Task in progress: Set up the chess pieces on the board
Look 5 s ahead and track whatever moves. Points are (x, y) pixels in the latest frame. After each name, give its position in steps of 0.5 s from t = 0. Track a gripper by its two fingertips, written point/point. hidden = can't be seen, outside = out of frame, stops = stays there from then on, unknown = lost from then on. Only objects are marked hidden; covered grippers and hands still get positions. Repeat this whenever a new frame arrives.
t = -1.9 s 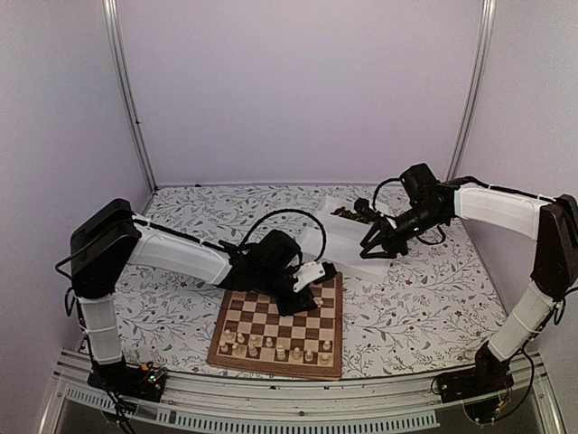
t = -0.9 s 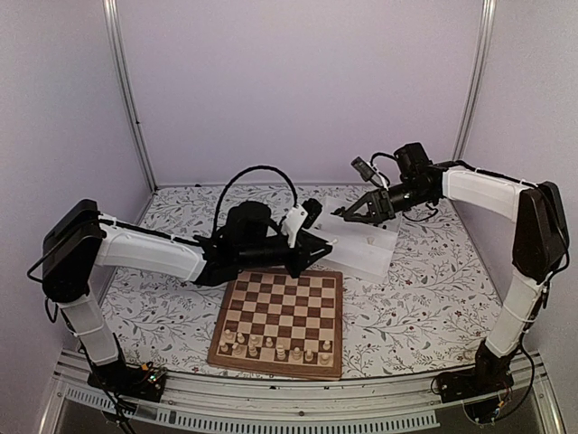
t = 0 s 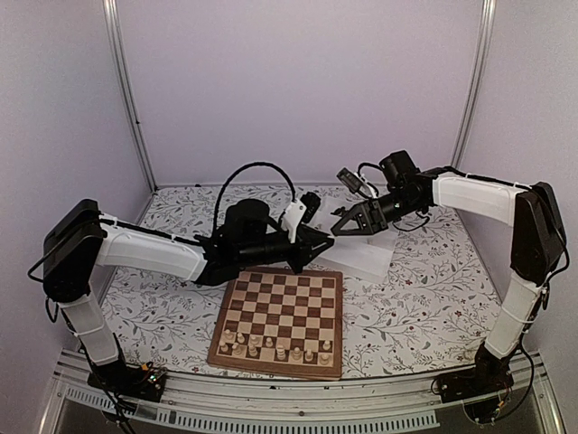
light wooden pawn: (332, 236) (331, 235) (326, 255) (303, 304) (290, 332) (285, 341) stops
robot's left gripper: (328, 237)/(331, 241) (327, 234)/(334, 241) (260, 209)/(278, 219) (216, 197)/(239, 205) (205, 193)/(231, 201) (205, 194)/(231, 202) (207, 195)/(232, 203) (209, 197)/(234, 206) (220, 204)/(244, 214) (245, 206)/(266, 214) (252, 214)/(273, 222)
robot's right gripper: (335, 233)/(334, 232) (334, 234)/(334, 234) (330, 250)/(330, 248) (303, 304)/(302, 300) (288, 331)/(287, 328) (285, 338)/(284, 335) (283, 341)/(282, 338) (283, 344)/(281, 337) (295, 297)/(292, 287) (369, 206)/(372, 203) (368, 235)/(372, 233)

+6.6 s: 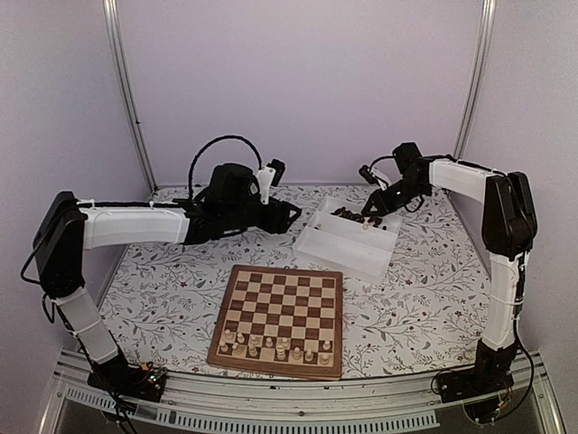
tall light wooden chess piece: (366, 224) hidden hidden hidden (330, 247) (330, 245) (331, 243) (331, 243) (331, 243) (332, 242) (326, 223)
robot's left gripper: (280, 206)/(300, 214) (342, 219)/(361, 238) (343, 216)/(360, 233) (344, 223)/(355, 233) (339, 231)/(343, 233) (293, 205)/(305, 211) (278, 222)/(291, 227) (273, 226)/(286, 232) (272, 228)/(285, 233) (273, 228)/(287, 233) (280, 224)/(293, 225)
robot's right gripper: (364, 214)/(366, 213) (355, 218)/(357, 218) (353, 219)/(355, 220) (353, 220)/(355, 221) (353, 220)/(357, 221) (353, 231)/(355, 227) (336, 242)/(338, 236) (334, 242)/(336, 236) (332, 250)/(335, 242) (333, 251)/(335, 248) (333, 233)/(334, 229)

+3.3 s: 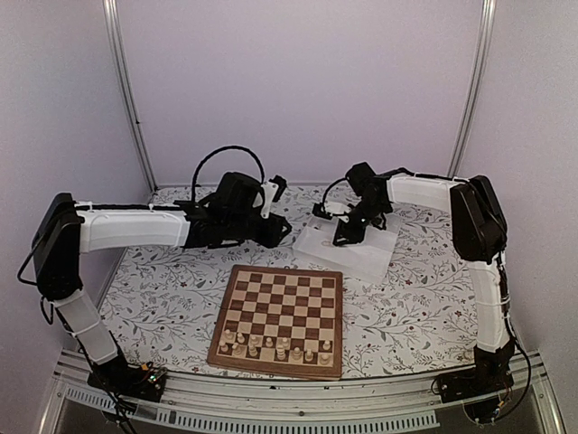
tall light wooden chess piece: (331, 243) (331, 243) (332, 244) (329, 232) (323, 214) (320, 222) (320, 224) (309, 228) (275, 265) (258, 336) (266, 344)
robot's left gripper: (276, 223)/(289, 229) (272, 227)/(285, 233) (272, 227)/(286, 233) (275, 229)/(289, 234) (291, 226)/(302, 223) (307, 223)/(314, 218) (314, 219)/(316, 217) (305, 222)/(307, 221) (273, 254)/(276, 257) (263, 325)/(265, 330) (269, 335)/(272, 340)
robot's right gripper: (336, 244)/(338, 238) (331, 247)/(333, 241) (333, 253)/(336, 245) (335, 252)/(337, 248) (329, 222)/(330, 218) (324, 228)/(325, 224) (322, 231)/(322, 227) (330, 242)/(331, 228) (382, 238)/(393, 218) (396, 235)/(410, 218) (395, 235)/(410, 218)

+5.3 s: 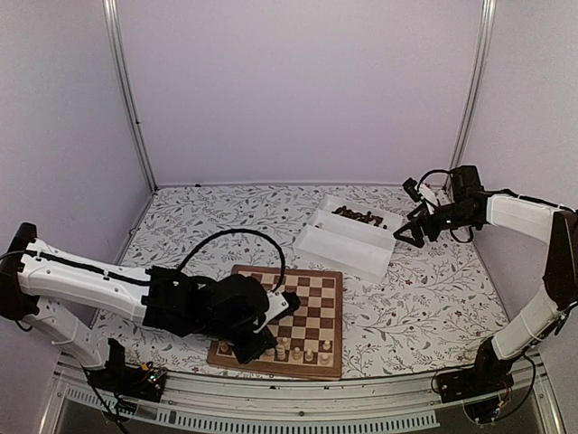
light wooden pawn: (318, 226) (318, 226) (318, 226) (318, 226) (318, 226) (318, 226) (320, 225) (341, 228) (367, 231) stops
white plastic tray: (349, 239) (349, 239) (349, 239) (349, 239) (349, 239) (349, 239) (350, 239) (364, 248) (381, 259) stops
robot's left gripper: (271, 339)/(275, 345) (270, 343)/(273, 348) (269, 343)/(273, 348) (267, 341)/(274, 351) (267, 297)/(281, 314) (250, 202)/(270, 207) (285, 203)/(302, 204) (287, 217)/(303, 218) (284, 220)/(300, 222) stops
robot's right gripper: (395, 235)/(409, 218) (394, 236)/(407, 218) (394, 237)/(407, 219) (394, 237)/(407, 220) (398, 208)/(412, 192) (381, 227)/(387, 221) (380, 231)/(383, 229) (395, 264)/(397, 261) (379, 251)/(380, 248) (379, 223)/(380, 220) (372, 230)/(374, 226)

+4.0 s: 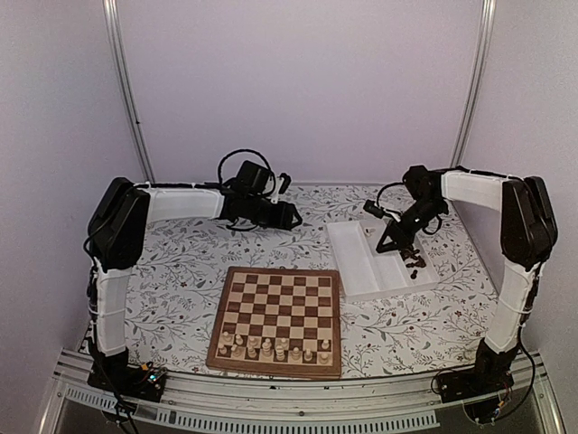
light wooden pawn: (367, 231) (368, 232) (369, 234) (370, 236) (371, 238) (372, 240) (373, 242) (374, 244) stops
white plastic tray: (381, 259) (382, 260) (383, 262) (383, 263) (384, 264) (385, 266) (386, 267) stops
robot's left gripper: (284, 220)/(300, 222) (281, 218)/(297, 219) (283, 220)/(299, 221) (285, 225)/(300, 226) (291, 227)/(306, 228) (291, 224)/(306, 226) (293, 225)/(308, 226) (295, 226)/(309, 227) (299, 227)/(313, 229) (306, 231)/(320, 233) (306, 231)/(320, 233)
robot's right gripper: (379, 251)/(380, 248) (379, 223)/(380, 220) (372, 230)/(374, 226) (369, 238)/(372, 231) (374, 247)/(376, 242) (371, 237)/(374, 231) (366, 238)/(370, 231) (372, 244)/(374, 239) (380, 247)/(381, 245) (383, 251)/(385, 248) (377, 247)/(380, 242)

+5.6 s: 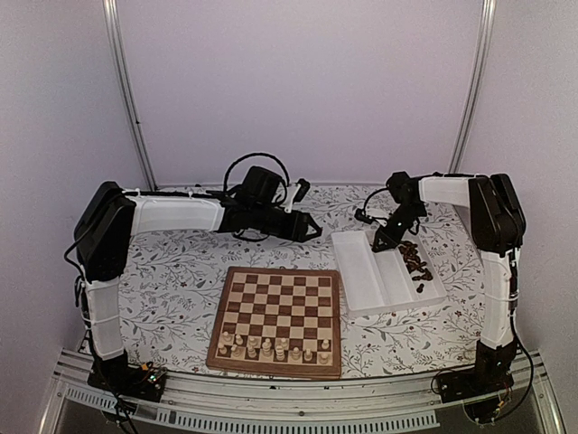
light wooden pawn: (375, 249) (377, 238) (369, 243) (363, 245) (359, 246) (359, 248) (359, 247) (357, 232) (360, 215) stops
robot's left gripper: (307, 231)/(321, 234) (311, 234)/(325, 237) (331, 235)/(344, 238) (344, 243)/(356, 243) (352, 245)/(361, 245) (356, 250)/(362, 249) (357, 250)/(360, 250) (353, 241)/(355, 242) (356, 218)/(360, 221) (361, 218)/(365, 223) (356, 217)/(365, 228)
robot's right gripper: (375, 251)/(376, 249) (383, 241)/(384, 239) (377, 246)/(378, 244) (362, 248)/(363, 246) (361, 249)/(361, 247) (360, 250)/(361, 247) (361, 252)/(361, 249) (375, 207)/(377, 202) (369, 212)/(365, 218) (365, 217)/(361, 222) (364, 220)/(363, 222)

